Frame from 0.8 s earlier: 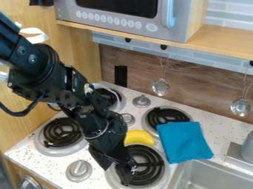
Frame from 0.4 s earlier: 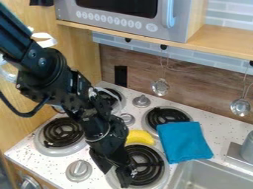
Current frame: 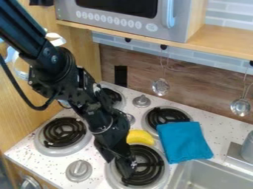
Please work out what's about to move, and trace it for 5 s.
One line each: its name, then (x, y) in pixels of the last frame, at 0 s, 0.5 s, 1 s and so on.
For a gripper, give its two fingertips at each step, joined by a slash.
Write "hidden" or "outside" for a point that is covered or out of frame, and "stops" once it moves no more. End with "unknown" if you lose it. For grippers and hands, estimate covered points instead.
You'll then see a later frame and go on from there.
yellow toy banana: (134, 138) (134, 138) (134, 138) (133, 138) (132, 135) (126, 136) (114, 139) (103, 155) (96, 173) (96, 177) (96, 176)
black robot gripper: (109, 163)/(127, 178) (117, 141)/(132, 157) (125, 135)/(138, 149) (132, 130)/(143, 143) (129, 130)/(138, 142) (120, 132)/(129, 143) (109, 138)/(120, 146) (93, 154)/(110, 159) (83, 170)/(104, 173) (82, 173)/(105, 177) (86, 164)/(111, 168)

